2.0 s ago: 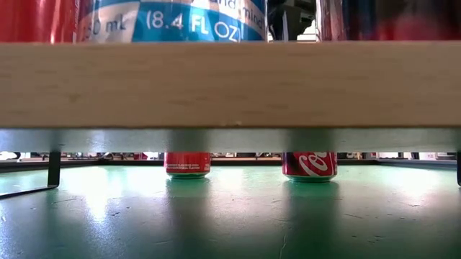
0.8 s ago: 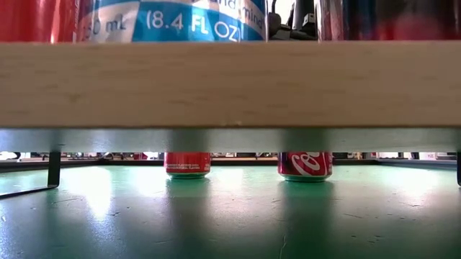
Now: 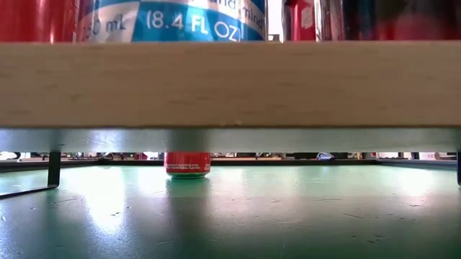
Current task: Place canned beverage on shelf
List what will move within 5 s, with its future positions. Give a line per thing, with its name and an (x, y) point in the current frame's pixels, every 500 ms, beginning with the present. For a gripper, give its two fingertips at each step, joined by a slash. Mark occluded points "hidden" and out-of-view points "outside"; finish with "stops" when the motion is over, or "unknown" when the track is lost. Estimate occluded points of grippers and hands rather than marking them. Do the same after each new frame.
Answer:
dark red Coca-Cola can: (314, 29) (317, 3) (317, 0) (317, 1) (317, 2) (318, 6) (318, 15) (318, 27) (317, 32) stops
right gripper: (282, 25)/(347, 25) (281, 3)/(355, 3) (279, 0)/(357, 0) (277, 1)/(358, 1) (277, 2)/(359, 2) (277, 6)/(361, 6) (277, 14)/(362, 14) (275, 25)/(362, 25) (273, 30)/(362, 30) (273, 32)/(362, 32) (263, 32)/(372, 32)

